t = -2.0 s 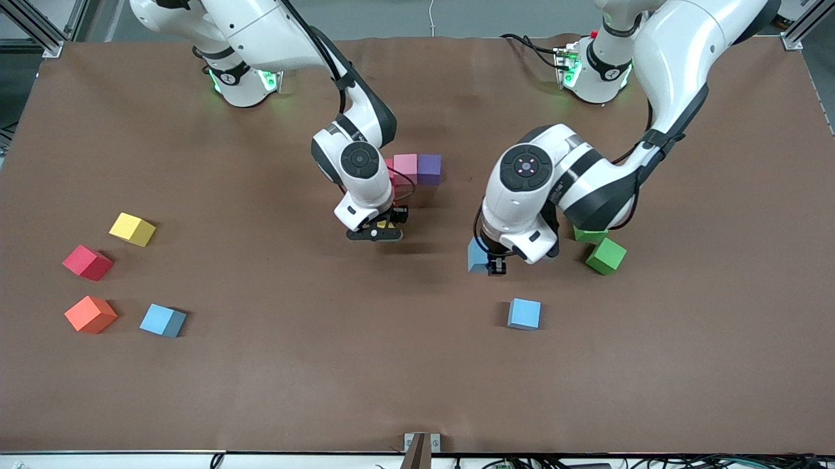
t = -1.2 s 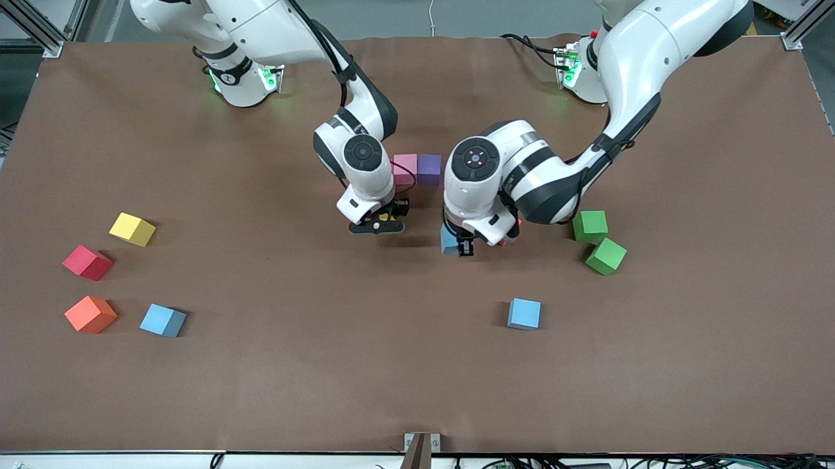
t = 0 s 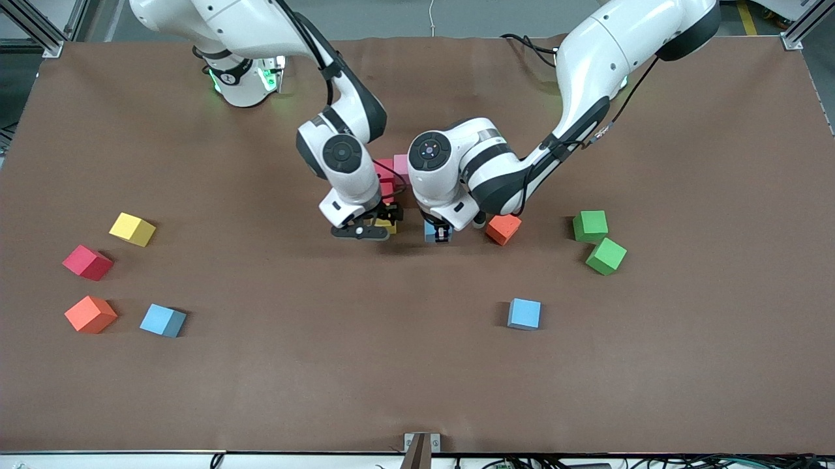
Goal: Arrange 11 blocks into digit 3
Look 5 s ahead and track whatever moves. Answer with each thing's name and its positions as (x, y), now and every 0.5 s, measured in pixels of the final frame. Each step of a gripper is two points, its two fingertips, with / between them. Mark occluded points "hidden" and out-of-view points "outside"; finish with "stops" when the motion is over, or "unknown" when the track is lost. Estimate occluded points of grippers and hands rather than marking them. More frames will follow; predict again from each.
blue block: (437, 227) (429, 225) (422, 224) (414, 222) (410, 219) stops
blue block: (163, 320) (163, 320) (163, 320) (163, 320) (163, 320) (163, 320) (163, 321) (162, 321) (166, 319) (188, 311) (249, 296)
robot's left gripper: (445, 234)/(444, 215) (441, 233)/(440, 214) (429, 231)/(428, 213) (418, 228)/(418, 210) (415, 224)/(416, 207) (416, 227)/(417, 209) (414, 227)/(415, 209) (413, 226)/(414, 209) (412, 227)/(413, 207) (409, 233)/(410, 203) (421, 229)/(425, 197)
robot's right gripper: (357, 221)/(391, 222) (302, 234)/(338, 238) (183, 270)/(217, 280) (128, 318)/(161, 331) (127, 327)/(158, 341) (132, 320)/(163, 334) (145, 314)/(174, 327) (156, 315)/(175, 322) (155, 318)/(174, 323) (177, 304)/(198, 307) (238, 292)/(260, 293)

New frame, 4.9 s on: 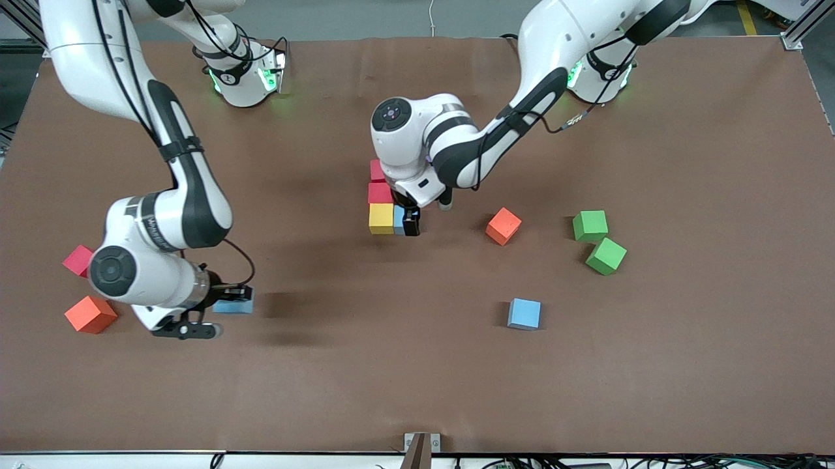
blue block: (234, 300) (292, 285) (345, 269) (372, 254) (381, 246) stops
blue block: (524, 314) (524, 314) (524, 314) (524, 314) (524, 314) (524, 314) (525, 315) (527, 317) (528, 319) (512, 298) (476, 251)
robot's left gripper: (416, 231)/(419, 200) (458, 245)/(462, 211) (511, 288)/(515, 252) (534, 317)/(538, 281) (533, 323)/(536, 288) (535, 323)/(539, 288) (534, 328)/(538, 293) (534, 327)/(538, 294) (536, 328)/(538, 306) (529, 309)/(528, 286) (487, 256)/(485, 236)
robot's right gripper: (223, 295)/(245, 296) (283, 280)/(304, 281) (336, 264)/(356, 266) (363, 247)/(383, 249) (374, 237)/(394, 238) (374, 237)/(393, 238) (372, 238)/(391, 239) (372, 239)/(391, 240) (368, 237)/(396, 239) (360, 239)/(394, 242) (265, 257)/(299, 271)

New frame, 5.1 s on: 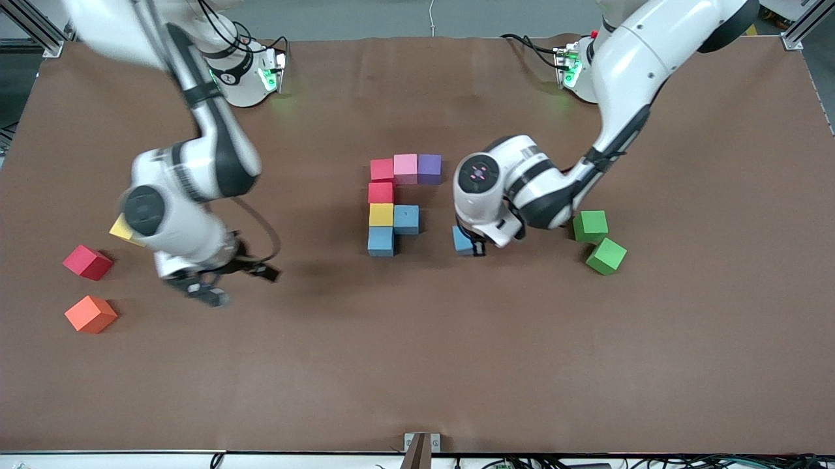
blue block: (467, 240) (446, 220) (442, 219) (440, 219) (436, 220) stops
yellow block: (132, 229) (132, 229) (132, 229) (132, 229) (136, 231) (155, 244) (178, 257) (256, 267) (301, 271) (341, 273) (372, 272)
robot's left gripper: (479, 245)/(477, 226) (455, 226)/(456, 208) (450, 225)/(452, 208) (449, 226)/(451, 208) (444, 227)/(446, 209) (443, 226)/(444, 209) (440, 227)/(442, 210) (440, 228)/(442, 208) (440, 233)/(443, 203) (450, 228)/(456, 197) (491, 230)/(505, 200)
robot's right gripper: (236, 263)/(269, 278) (120, 266)/(149, 282) (99, 249)/(127, 262) (103, 235)/(130, 247) (121, 228)/(143, 238) (126, 231)/(144, 235) (166, 262)/(188, 260) (244, 271)/(267, 268) (292, 278)/(315, 276) (338, 275)/(361, 276) (364, 269)/(386, 271)

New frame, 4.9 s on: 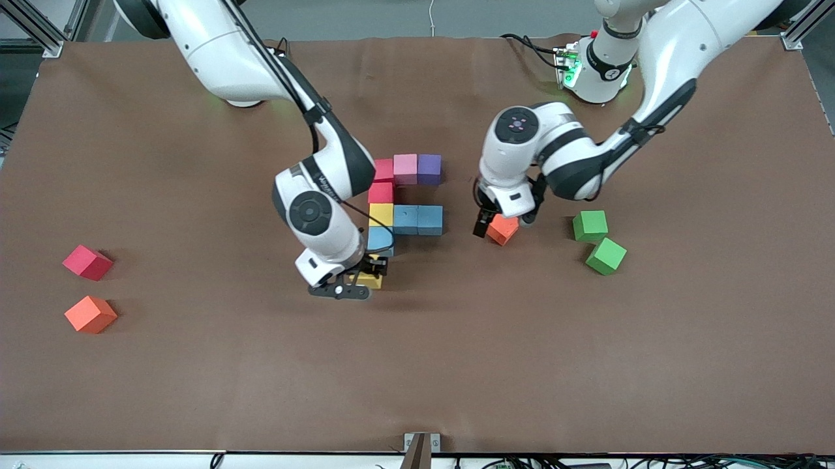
yellow block: (368, 274) (384, 267) stops
orange block: (504, 227) (504, 227) (504, 227) (504, 227) (504, 227) (505, 231) (502, 261) (486, 277) (470, 275) (454, 272) (444, 275)
robot's left gripper: (482, 230)/(494, 200) (501, 231)/(520, 204) (502, 232)/(522, 206) (502, 232)/(521, 208) (503, 234)/(520, 212) (507, 237)/(517, 222) (510, 272)/(517, 253) (486, 288)/(490, 267) (466, 285)/(469, 264) (462, 283)/(466, 262) (452, 286)/(454, 266)
robot's right gripper: (356, 273)/(378, 274) (373, 264)/(395, 265) (370, 267)/(392, 268) (368, 268)/(389, 269) (368, 268)/(389, 269) (368, 267)/(390, 269) (368, 268)/(389, 269) (368, 268)/(389, 269) (366, 267)/(391, 269) (364, 267)/(392, 269) (354, 273)/(389, 276)

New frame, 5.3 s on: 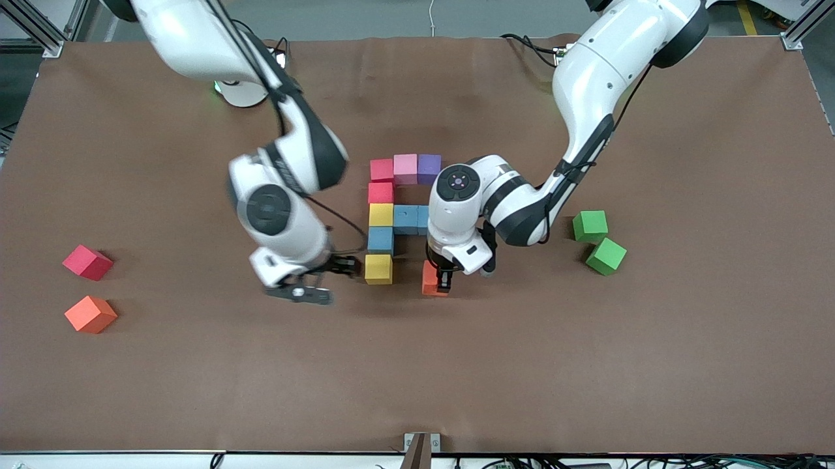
orange block: (437, 278) (424, 272) (415, 268) (411, 270) stops
robot's left gripper: (444, 286)/(445, 266) (427, 278)/(429, 258) (422, 276)/(423, 257) (417, 276)/(418, 257) (416, 277)/(417, 258) (416, 277)/(416, 258) (415, 277)/(416, 258) (414, 276)/(415, 258) (412, 280)/(414, 252) (414, 286)/(416, 254) (456, 289)/(460, 253)
robot's right gripper: (313, 268)/(352, 274) (176, 264)/(221, 263) (81, 224)/(131, 223) (21, 146)/(78, 147) (19, 163)/(75, 164) (11, 164)/(68, 163) (18, 164)/(76, 163) stops

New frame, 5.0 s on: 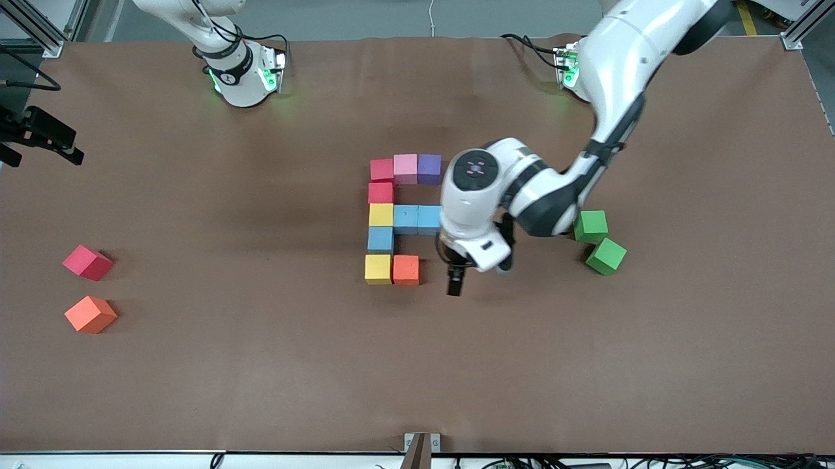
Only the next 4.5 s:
green block: (605, 257) (605, 257) (605, 257) (605, 257) (607, 256) (586, 262) (540, 276) (487, 268) (444, 257) (441, 260)
robot's left gripper: (454, 289)/(458, 253) (546, 283)/(555, 248) (610, 276)/(622, 244) (611, 267)/(626, 238) (606, 264)/(620, 237) (609, 273)/(616, 254) (548, 286)/(550, 265) (483, 277)/(483, 256) (450, 264)/(449, 243) (447, 268)/(446, 247)

